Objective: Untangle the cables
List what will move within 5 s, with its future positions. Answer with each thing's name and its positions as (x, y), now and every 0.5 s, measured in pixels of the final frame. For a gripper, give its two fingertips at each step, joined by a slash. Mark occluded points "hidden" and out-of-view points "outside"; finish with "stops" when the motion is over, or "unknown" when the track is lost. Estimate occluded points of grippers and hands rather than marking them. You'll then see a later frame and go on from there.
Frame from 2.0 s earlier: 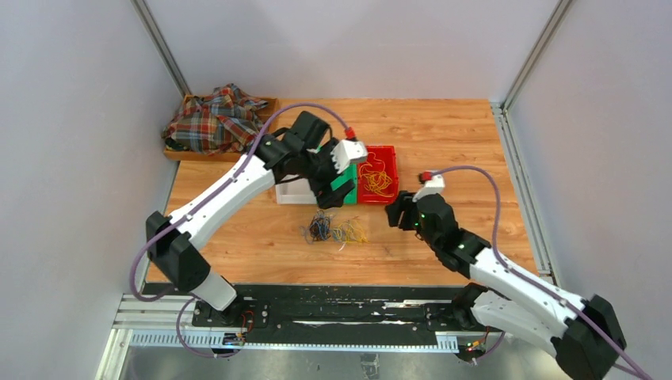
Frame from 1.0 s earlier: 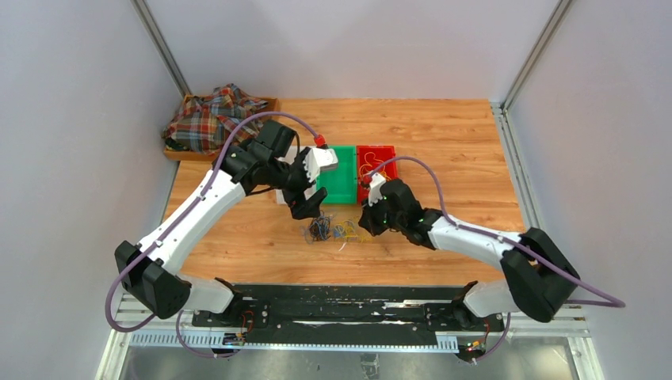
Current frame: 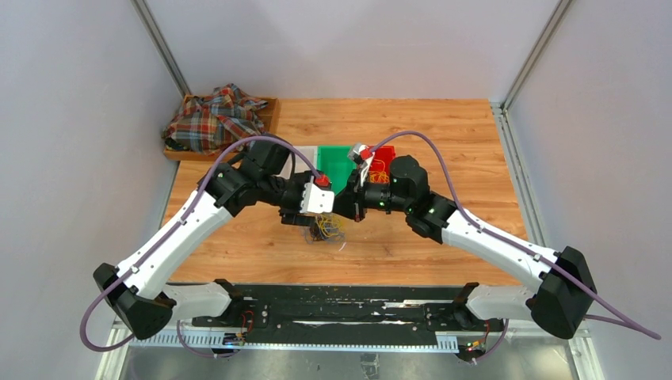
yellow cable: (329, 224) (327, 225) (329, 199) (329, 195) (328, 178) (329, 168) (310, 117) (292, 65) (299, 64) (332, 113) (358, 148)
blue cable: (330, 232) (330, 232) (326, 225) (326, 225) (329, 228) (333, 237) (340, 246) (347, 254) stops
robot's left gripper: (321, 193)/(316, 220) (322, 203)/(322, 203) (321, 175)/(321, 175) (323, 172)/(323, 172) (326, 149)/(326, 149) (318, 107)/(318, 107) (289, 36)/(289, 36) outside outside (304, 51)/(304, 51) (350, 76)/(350, 76)
robot's right gripper: (324, 207)/(324, 207) (322, 207)/(322, 207) (340, 197)/(355, 185) (329, 186)/(348, 173) (314, 194)/(331, 184) (329, 226)/(342, 219) (333, 239)/(350, 231) (332, 235)/(351, 226) (336, 235)/(356, 226) (334, 206)/(356, 196) (378, 181)/(400, 182)

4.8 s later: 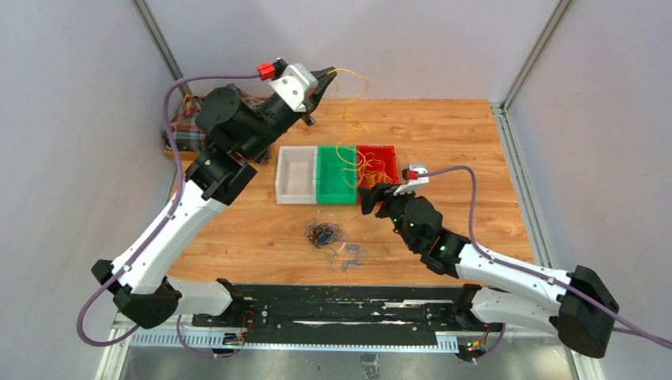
yellow cable: (353, 142) (369, 163) (374, 168) (374, 173) (375, 179) stops
robot's left gripper: (336, 70)/(336, 70) (371, 81)/(371, 82) (382, 87)/(382, 87) (381, 110)/(381, 110) (381, 144)/(381, 144) (373, 164)/(373, 164) (376, 170)/(376, 170) (379, 155)/(388, 170) (365, 139)/(380, 161) (331, 144)/(349, 164) (329, 162)/(345, 179)
robot's right gripper: (360, 187)/(382, 184) (406, 184)/(427, 189) (417, 188)/(437, 194) (422, 188)/(441, 195) (422, 189)/(441, 196) (421, 190)/(439, 198) (421, 192)/(439, 199) (420, 193)/(437, 200) (410, 191)/(427, 197) (383, 175)/(391, 177) (376, 173)/(378, 173)

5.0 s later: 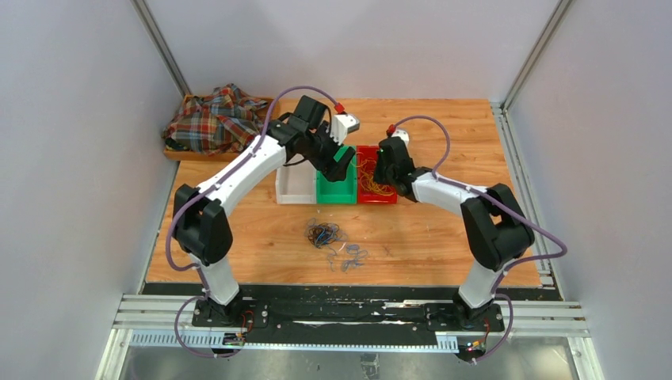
blue cable: (350, 257) (350, 257) (350, 257) (350, 257) (353, 254) (348, 237) (317, 197) (295, 179) (299, 188) hidden (299, 188)
robot's left gripper: (329, 160)/(345, 178) (324, 158)/(339, 180) (312, 171)/(326, 196) (304, 178)/(318, 203) (303, 177)/(316, 203) (304, 180)/(315, 207) (269, 157)/(290, 177) (250, 146)/(276, 164) (267, 163)/(286, 182) (306, 210)/(314, 225) (309, 227)/(314, 238)
robot's right gripper: (375, 173)/(377, 173) (368, 171)/(381, 170) (353, 188)/(371, 182) (346, 244)/(357, 237) (357, 247)/(358, 247) (362, 220)/(362, 220) (317, 174)/(317, 174) (292, 162)/(293, 161) (316, 156)/(332, 148) (357, 218)/(368, 214) (340, 237)/(352, 233)

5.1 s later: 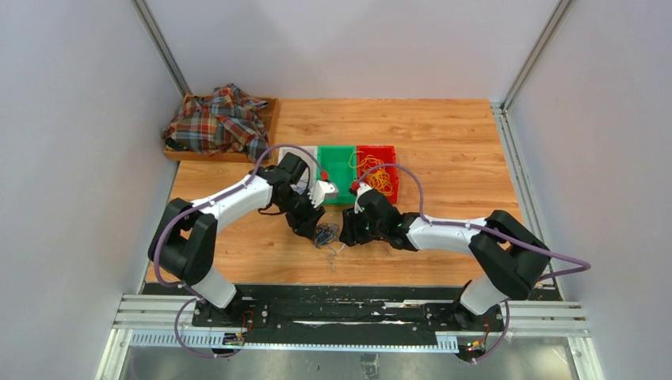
blue cable: (327, 234) (326, 228) (352, 216) (386, 206) (440, 176) (463, 141) (391, 138) (320, 161) (299, 176) (298, 179) (297, 173)
dark brown cable: (324, 234) (317, 228) (316, 223) (313, 228) (313, 228) (310, 230) (310, 231) (308, 230) (302, 232) (282, 227) (270, 211)
small blue and brown cable tangle: (327, 237) (322, 231) (334, 220) (332, 225) (323, 224) (323, 225) (323, 226) (321, 227) (315, 231) (274, 249) (281, 234)
robot's left gripper: (310, 229)/(314, 237) (303, 227)/(303, 227) (290, 231)/(290, 231) (267, 240)/(267, 240) (255, 235)/(255, 235) (254, 231)/(254, 231) (266, 219)/(266, 219) (262, 230)/(262, 230) (257, 236)/(257, 236) (248, 214)/(248, 214) (247, 182)/(247, 182)
robot's right gripper: (340, 239)/(350, 235) (350, 226)/(351, 226) (392, 198)/(392, 198) (424, 175)/(425, 175) (485, 137)/(485, 137) (512, 117)/(512, 117) (405, 108)/(406, 108) (316, 135)/(316, 134) (296, 150)/(297, 150) (299, 151)/(299, 151) (303, 143)/(303, 143)

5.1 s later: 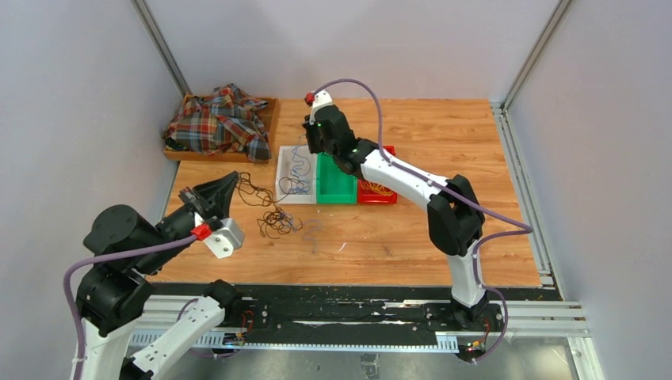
blue cable: (297, 170) (356, 113) (365, 105) (295, 171) (299, 181) stops
dark brown cable: (268, 206) (246, 201) (258, 192) (284, 205) (284, 224) (293, 219) (317, 193) (337, 177) (342, 170) (335, 168) (335, 167)
small blue and brown cable tangle: (290, 225) (260, 244) (266, 284) stops
robot's left gripper: (241, 173)/(241, 173) (213, 156)/(213, 156) (203, 143)/(203, 143) (244, 172)/(244, 172) (260, 199)/(260, 199) (266, 196)/(266, 196) (292, 151)/(292, 151) (316, 133)/(316, 133) (314, 130)/(314, 130) (299, 121)/(299, 121) (313, 125)/(313, 125)
robot's right gripper: (309, 135)/(309, 135) (363, 96)/(363, 96) (369, 89)/(369, 89) (298, 146)/(298, 146) (296, 159)/(297, 158) (302, 157)/(323, 146) (365, 163)/(383, 159) (379, 163)/(381, 163) (372, 161)/(375, 160) (389, 163)/(389, 163) (389, 161)/(390, 161)

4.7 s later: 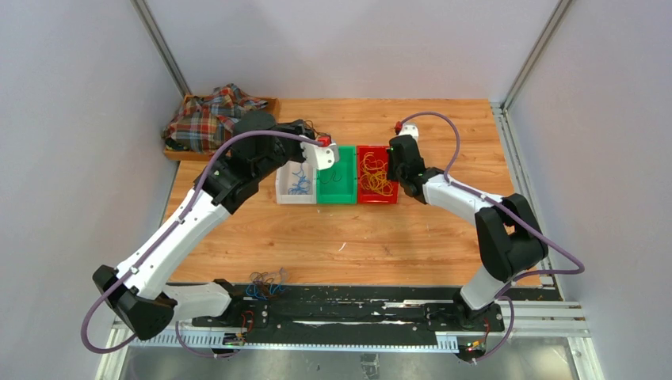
dark brown cable: (332, 166) (337, 168) (342, 171) (340, 179) stops
small blue and brown cable tangle: (266, 284) (266, 284) (266, 284) (266, 284) (266, 284) (266, 284) (266, 284) (271, 276) (277, 264) (291, 247) (304, 231)
robot's left gripper: (302, 123)/(302, 123) (315, 128)/(315, 128) (325, 132)/(325, 132) (330, 152)/(330, 152) (329, 171)/(329, 171) (333, 150)/(338, 176) (303, 124)/(313, 154) (247, 136)/(267, 161) (246, 136)/(266, 161) (255, 142)/(273, 167) (283, 201)/(287, 225)
robot's right gripper: (393, 167)/(394, 167) (381, 160)/(381, 160) (369, 163)/(385, 162) (386, 150)/(408, 157) (410, 158)/(431, 169) (406, 161)/(427, 169) (344, 193)/(367, 183) (271, 280)/(280, 253) (270, 281)/(270, 278) (305, 229)/(305, 229) (310, 228)/(311, 228)

